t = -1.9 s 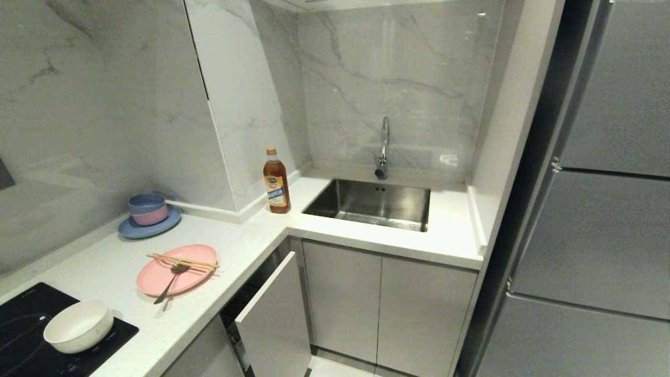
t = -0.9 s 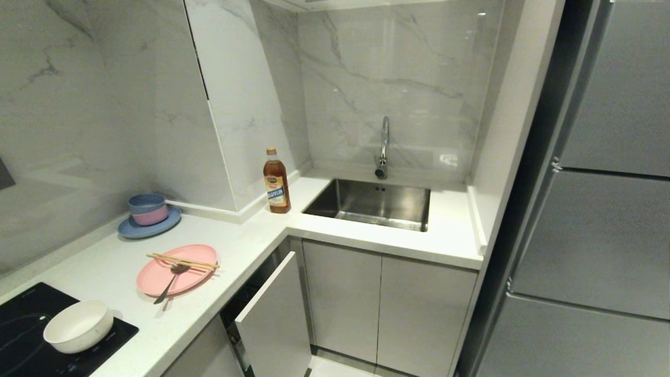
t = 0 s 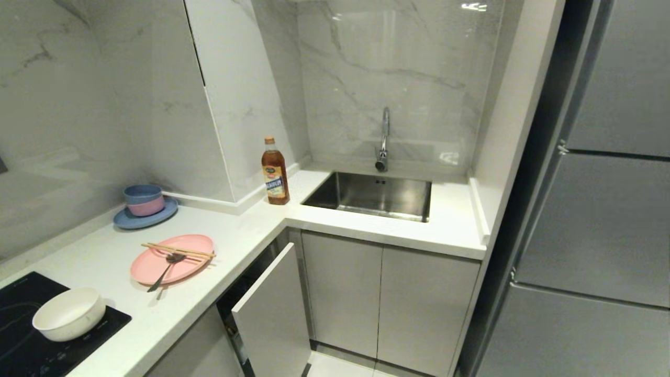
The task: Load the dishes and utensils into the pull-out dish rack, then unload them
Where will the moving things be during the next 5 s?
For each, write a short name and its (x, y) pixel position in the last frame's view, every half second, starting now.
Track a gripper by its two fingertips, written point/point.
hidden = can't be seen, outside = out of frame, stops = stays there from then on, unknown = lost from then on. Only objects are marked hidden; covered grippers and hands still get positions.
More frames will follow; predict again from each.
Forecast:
pull-out dish rack with grey front panel: (268, 317) (265, 312) (262, 304) (258, 295) (255, 288) stops

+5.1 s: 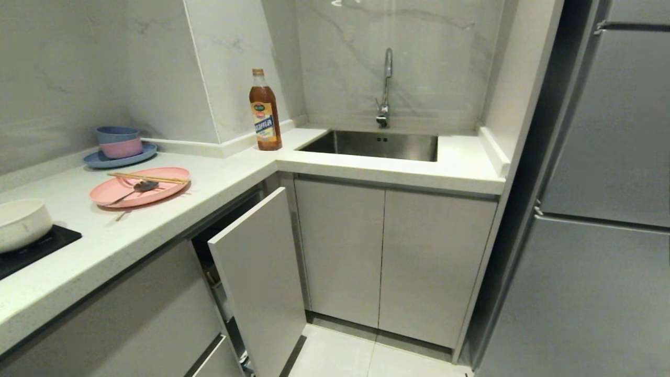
robot's left gripper: outside (68, 95)/(69, 95) (158, 127)/(159, 127) (205, 164)/(205, 164) (220, 194)/(221, 194) (228, 205)/(228, 205) (225, 208)/(237, 209) (221, 207)/(250, 209) (225, 214)/(259, 217) (234, 221)/(269, 224) (241, 221)/(277, 224)

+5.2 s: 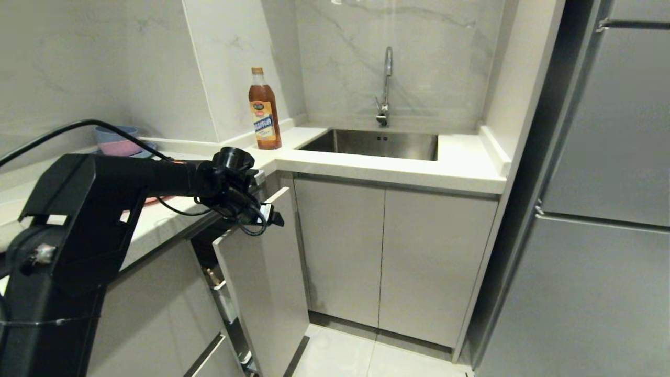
pull-out dish rack with grey front panel: (259, 289) (263, 290) (267, 292) (272, 293) (279, 295) (287, 297) (293, 299) (298, 300) (304, 301) stops
robot's left gripper: (243, 220)/(279, 223) (253, 218)/(289, 222) (263, 218)/(299, 222) (274, 221)/(311, 225) (290, 223)/(327, 229) (306, 227)/(343, 234) (321, 230)/(358, 239) (338, 233)/(375, 244) (349, 234)/(387, 248) (356, 235)/(394, 249) (357, 235)/(396, 249)

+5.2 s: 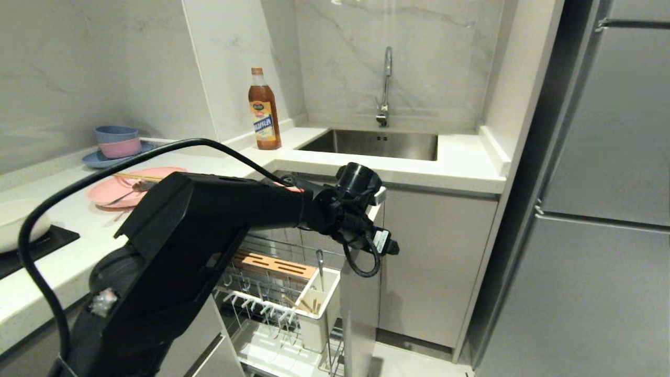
robot's left gripper: (353, 232)/(392, 246) (335, 210)/(375, 222) (319, 189)/(350, 196) (288, 170)/(288, 170) (159, 140)/(160, 140) outside outside outside outside outside outside

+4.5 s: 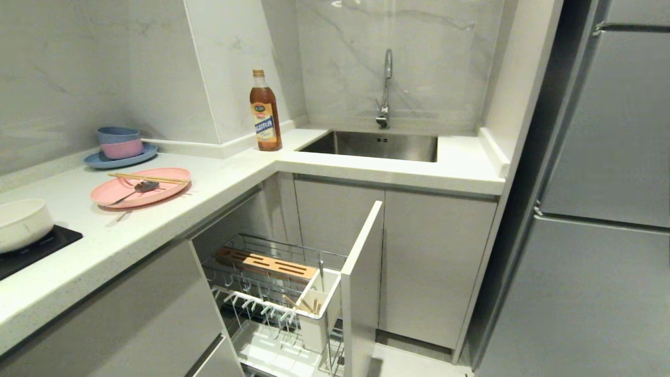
pull-out dish rack with grey front panel: (306, 302) (306, 302) (306, 301) (306, 301) (304, 296) (300, 285) (296, 274) (291, 263) (284, 253) stops

